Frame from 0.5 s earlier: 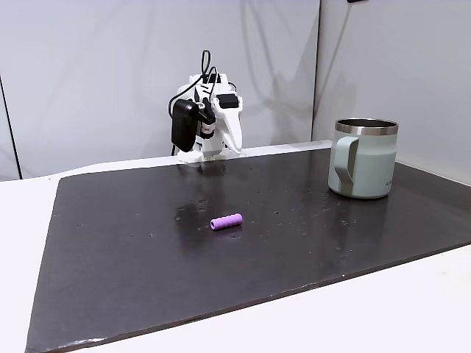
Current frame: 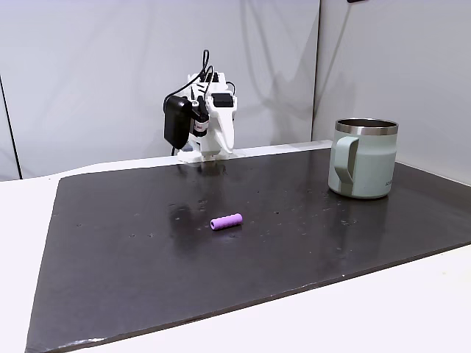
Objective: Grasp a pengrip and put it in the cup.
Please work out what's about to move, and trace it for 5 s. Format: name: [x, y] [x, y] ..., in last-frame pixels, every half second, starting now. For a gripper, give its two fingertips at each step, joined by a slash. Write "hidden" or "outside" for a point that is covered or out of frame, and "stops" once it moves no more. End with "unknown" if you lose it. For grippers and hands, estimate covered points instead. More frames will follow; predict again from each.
purple pen grip: [226, 221] [226, 221] [226, 221] [226, 221] [226, 221] [225, 221] [246, 186] [272, 144] [336, 100] [366, 94] hidden
white robot gripper: [227, 152]/[231, 151] [222, 158]/[226, 156] [217, 164]/[220, 162] [215, 186]/[221, 186] [223, 213]/[233, 217] [226, 218]/[231, 222] [245, 184]/[251, 187] [269, 142]/[276, 143] [330, 99]/[341, 98] [359, 94]/[369, 90] [360, 105]/[382, 93]

